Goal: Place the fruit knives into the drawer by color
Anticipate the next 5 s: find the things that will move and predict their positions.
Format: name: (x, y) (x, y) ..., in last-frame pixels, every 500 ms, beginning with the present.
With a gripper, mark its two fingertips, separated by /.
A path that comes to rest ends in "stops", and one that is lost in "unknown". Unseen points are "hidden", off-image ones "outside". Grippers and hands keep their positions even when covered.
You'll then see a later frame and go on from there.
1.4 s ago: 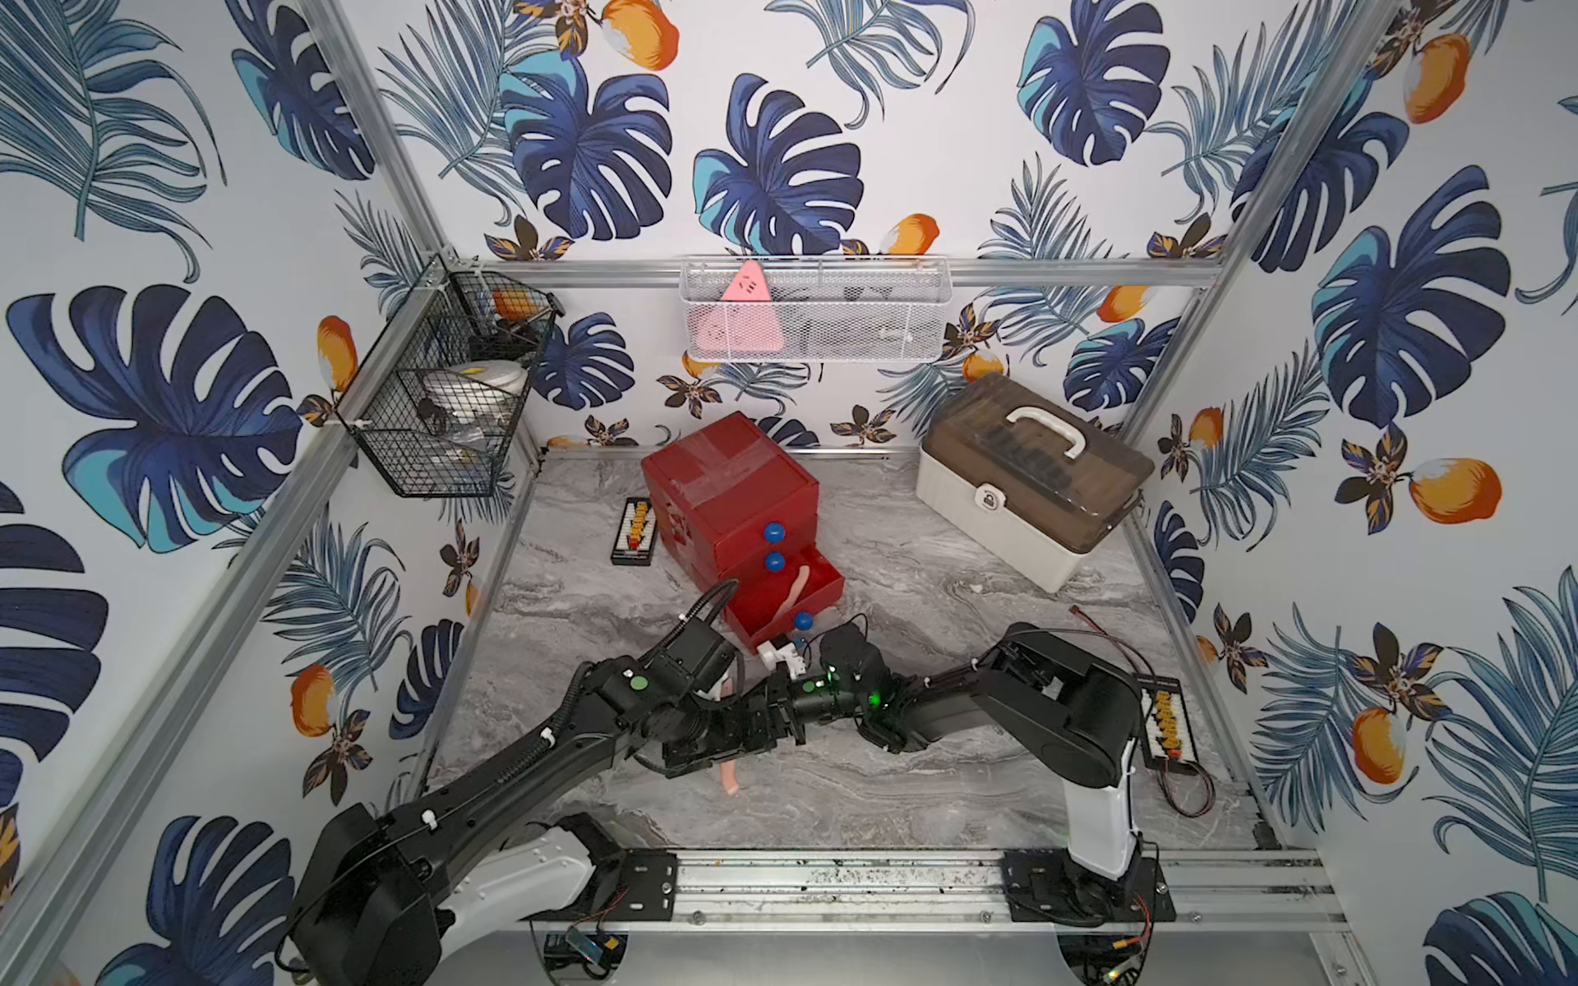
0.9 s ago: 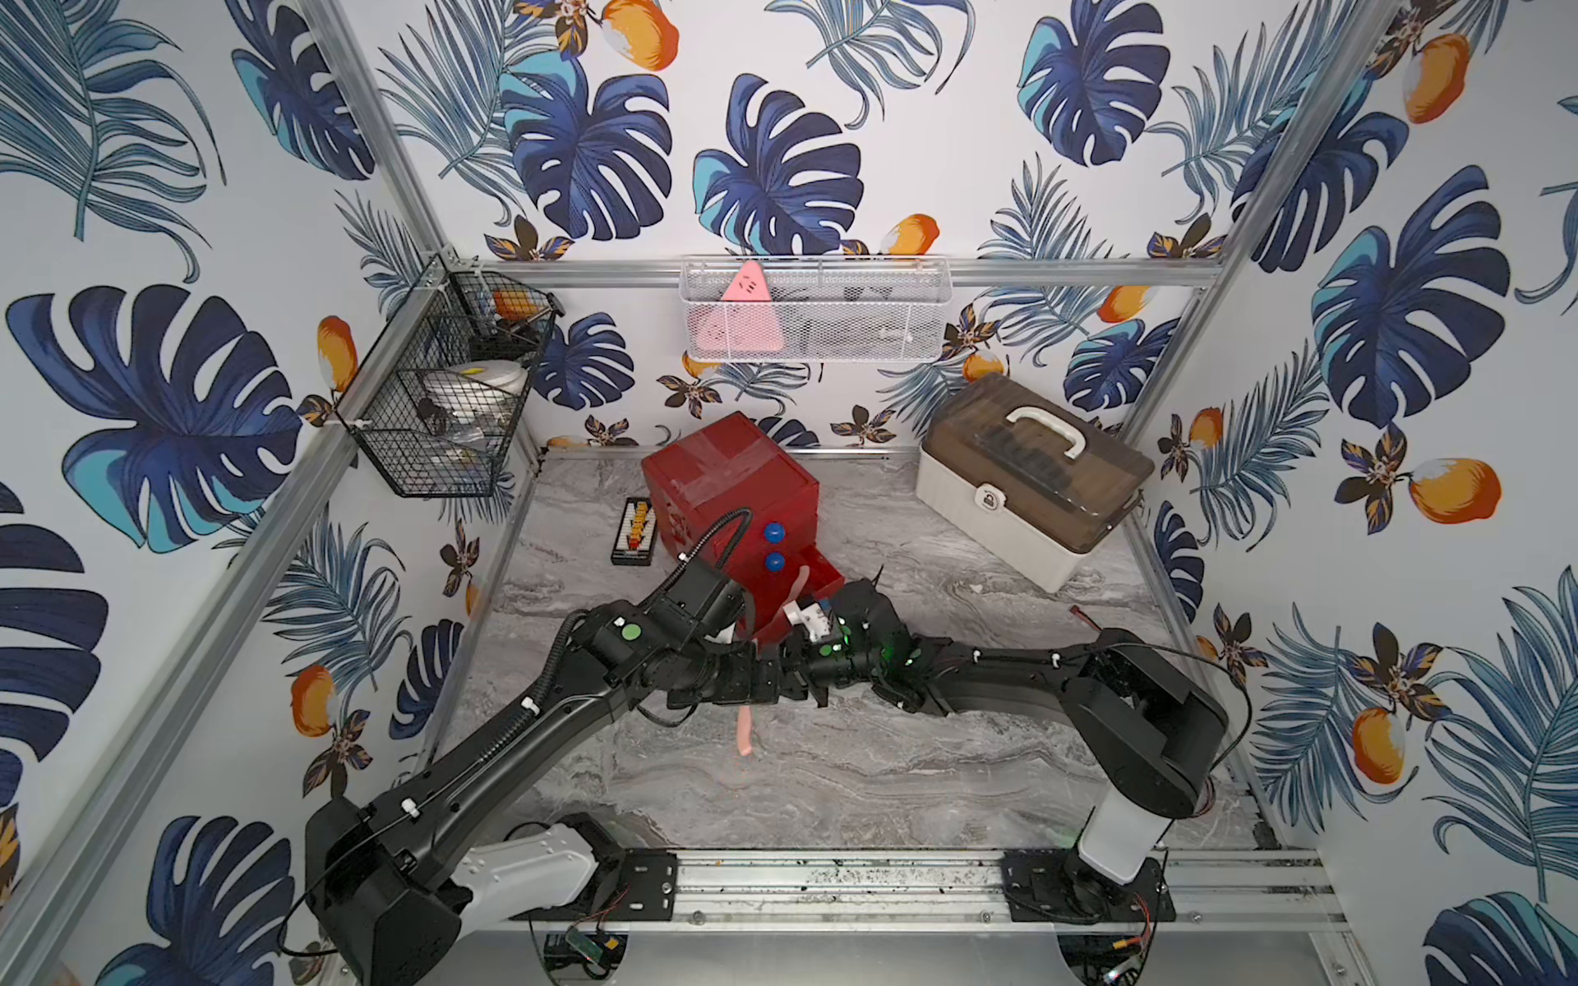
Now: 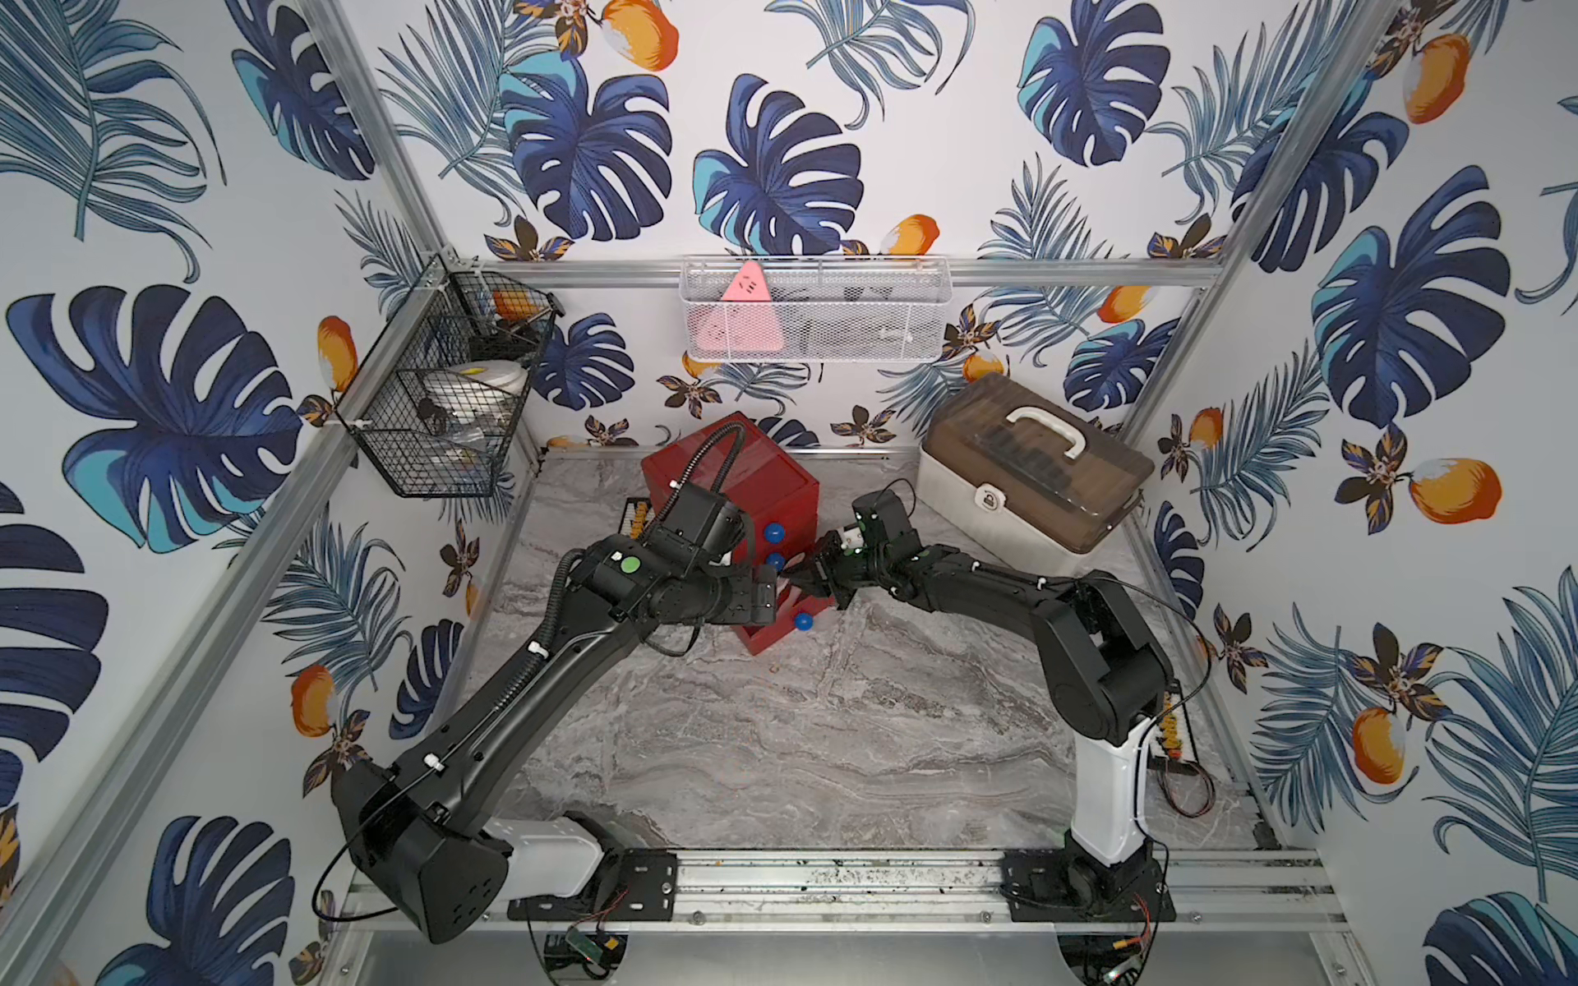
red drawer with blue knob: (779, 594) (776, 594) (774, 594) (772, 591) (767, 582) (748, 569) (740, 569) (740, 569) (755, 561) stops
robot's left gripper: (705, 598)/(774, 598) (704, 590)/(771, 588) (726, 511)/(789, 504) (757, 491)/(760, 490) (760, 490)/(762, 489) (751, 490)/(754, 489) (669, 480)/(723, 473) (626, 533)/(691, 524) (614, 597)/(676, 596) (621, 604)/(682, 606) (629, 600)/(687, 603)
robot's right gripper: (783, 573)/(784, 576) (781, 561)/(788, 578) (812, 569)/(813, 571) (832, 610)/(833, 612) (807, 588)/(808, 589) (781, 568)/(782, 569) (810, 482)/(834, 529) (985, 542)/(1039, 572) (999, 616)/(1055, 632) (992, 592)/(1045, 602) (981, 578)/(1032, 582)

